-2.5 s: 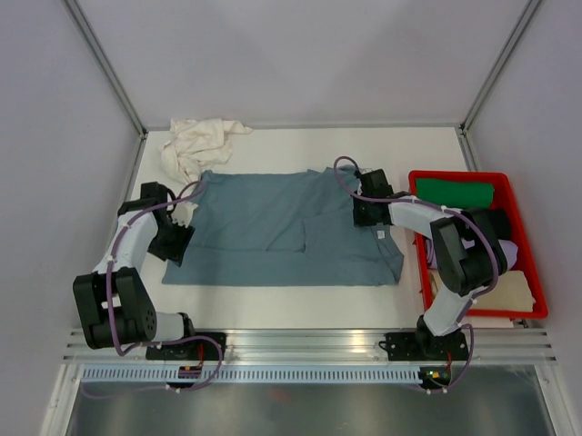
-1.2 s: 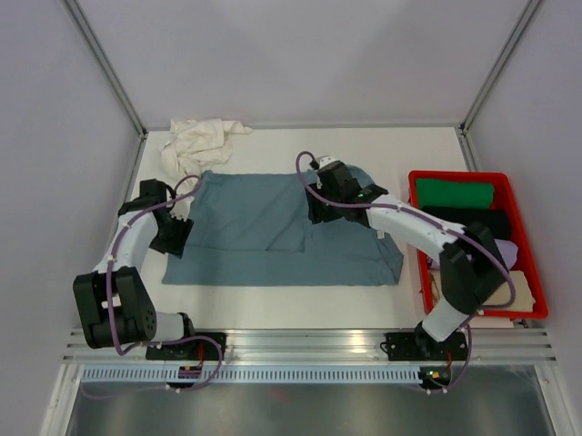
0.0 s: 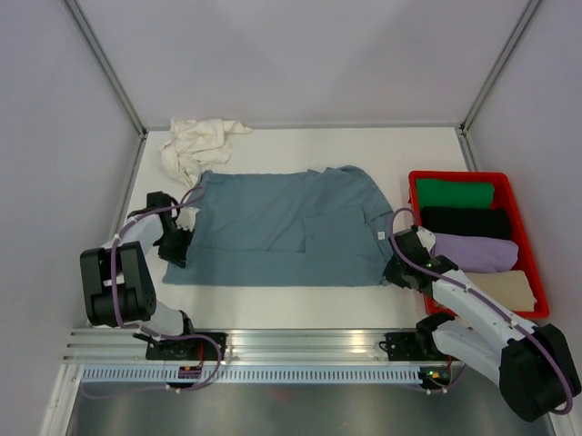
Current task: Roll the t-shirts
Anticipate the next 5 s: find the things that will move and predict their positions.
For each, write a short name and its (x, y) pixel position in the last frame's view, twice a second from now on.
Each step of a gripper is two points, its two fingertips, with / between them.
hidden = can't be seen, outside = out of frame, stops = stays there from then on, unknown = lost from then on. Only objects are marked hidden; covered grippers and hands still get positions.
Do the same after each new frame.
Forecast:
blue-grey t-shirt: (286, 230) (290, 235) (296, 242) stops
robot's left gripper: (184, 265)/(184, 265) (176, 277)/(176, 277) (178, 277)/(178, 277) (179, 258)/(189, 265) (184, 253)/(194, 259) (184, 262)/(192, 267) (183, 260)/(194, 265) (191, 269)/(191, 269) (190, 262)/(190, 262) stops
robot's right gripper: (386, 275)/(386, 275) (394, 270)/(394, 270) (398, 278)/(406, 282) (385, 249)/(402, 254) (347, 252)/(360, 250) (346, 256)/(359, 254) (347, 260)/(361, 258) (347, 260)/(360, 258) (360, 246)/(377, 245) (367, 233)/(383, 232) (370, 226)/(376, 226)

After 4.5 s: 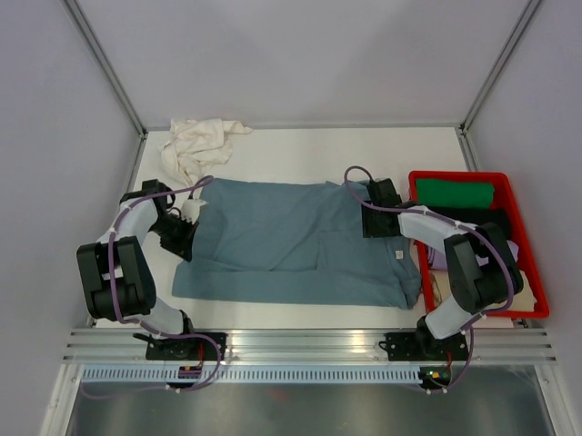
blue-grey t-shirt: (299, 243) (299, 243) (299, 243) (300, 239) (300, 237) (300, 237) (300, 236) (298, 233) (296, 233) stops
robot's left gripper: (191, 259)/(191, 259) (191, 259)/(191, 259) (192, 253)/(192, 253) (193, 240)/(193, 240) (195, 244)/(200, 245) (177, 240)/(189, 243) (185, 272)/(194, 276) (184, 272)/(192, 276) (181, 269)/(189, 273) (177, 267)/(185, 270) (175, 264)/(182, 267)
robot's right gripper: (368, 233)/(383, 232) (371, 226)/(375, 225) (380, 218)/(380, 218) (388, 210)/(388, 210) (383, 214)/(392, 215) (387, 225)/(389, 225) (387, 258)/(387, 258) (397, 242)/(402, 243) (386, 267)/(393, 268) (393, 265)/(393, 265) (390, 262)/(399, 264)

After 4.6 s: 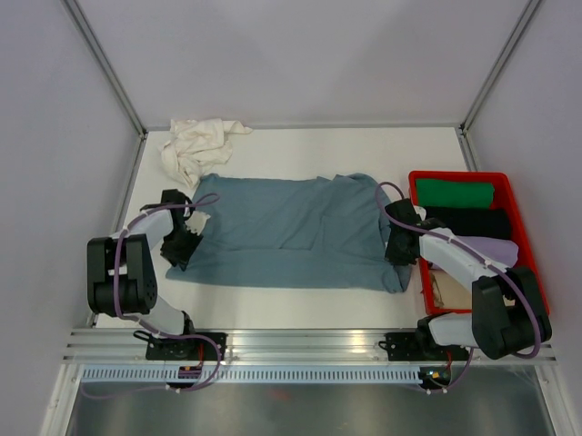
blue-grey t-shirt: (294, 233) (292, 234) (291, 234) (291, 234) (291, 234) (291, 234) (291, 237) (290, 245) stops
robot's left gripper: (176, 266)/(184, 269) (175, 264)/(182, 267) (174, 263)/(182, 267) (174, 263)/(182, 267) (168, 251)/(183, 257) (178, 260)/(189, 263) (188, 268)/(188, 268) (178, 283)/(187, 288) (163, 194)/(178, 200) (183, 197)/(197, 200) (187, 193)/(200, 195)
robot's right gripper: (393, 262)/(393, 262) (390, 262)/(399, 265) (388, 288)/(390, 289) (389, 280)/(400, 284) (390, 268)/(402, 273) (387, 283)/(391, 285) (392, 283)/(392, 283) (391, 288)/(400, 291) (363, 195)/(377, 197) (350, 185)/(363, 183) (346, 184)/(359, 181)

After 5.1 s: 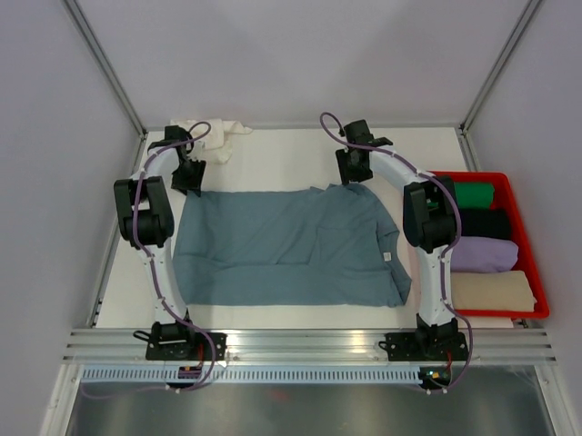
blue-grey t-shirt: (290, 247) (290, 247) (290, 244) (289, 252) (291, 261) stops
robot's left gripper: (189, 193)/(201, 195) (199, 194)/(199, 194) (194, 187)/(194, 187) (189, 206)/(189, 206) (181, 228)/(181, 228) (181, 233)/(181, 233) (177, 240)/(182, 243) (165, 210)/(176, 218) (178, 230)/(188, 239) (185, 239)/(188, 242) (183, 238)/(188, 242)
robot's right gripper: (345, 183)/(359, 180) (353, 184)/(353, 184) (364, 170)/(364, 170) (384, 205)/(384, 205) (390, 236)/(390, 236) (392, 245)/(392, 245) (392, 253)/(398, 255) (386, 226)/(396, 229) (372, 212)/(384, 215) (373, 211)/(385, 213) (374, 206)/(385, 208)

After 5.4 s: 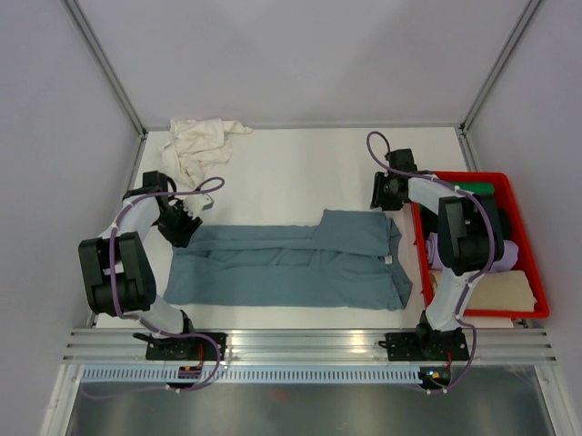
robot's left gripper: (179, 236)/(187, 245) (177, 238)/(186, 249) (175, 240)/(183, 252) (175, 239)/(183, 253) (181, 245)/(181, 245) (181, 249)/(181, 249) (179, 247)/(179, 247) (180, 251)/(180, 251) (178, 251)/(178, 251) (172, 253)/(175, 260) (168, 243)/(172, 252)
robot's right gripper: (372, 207)/(383, 209) (377, 214)/(388, 216) (379, 216)/(380, 216) (380, 208)/(380, 208) (382, 204)/(382, 204) (391, 233)/(391, 233) (399, 253)/(399, 253) (398, 266)/(398, 266) (396, 278)/(396, 278) (382, 256)/(395, 258) (342, 242)/(360, 239)

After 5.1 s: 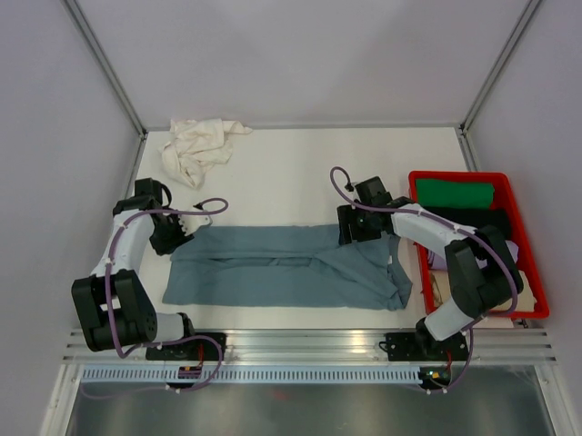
blue-grey t-shirt: (289, 265) (289, 265) (289, 265) (289, 266) (289, 266) (289, 266) (287, 253) (281, 237) (281, 236) (283, 224) (285, 218)
robot's left gripper: (168, 243)/(172, 252) (168, 244)/(172, 253) (168, 244)/(172, 253) (168, 245)/(172, 253) (168, 245)/(172, 253) (170, 222)/(176, 229) (180, 249)/(186, 255) (178, 228)/(186, 235) (182, 240)/(189, 245) (204, 264)/(210, 271) (201, 255)/(208, 262)
robot's right gripper: (340, 242)/(358, 239) (343, 250)/(345, 250) (330, 271)/(330, 271) (320, 289)/(321, 289) (307, 284)/(321, 281) (365, 249)/(365, 249) (369, 232)/(369, 232) (363, 186)/(363, 186) (371, 222)/(371, 222) (351, 163)/(351, 163) (357, 174)/(364, 178)

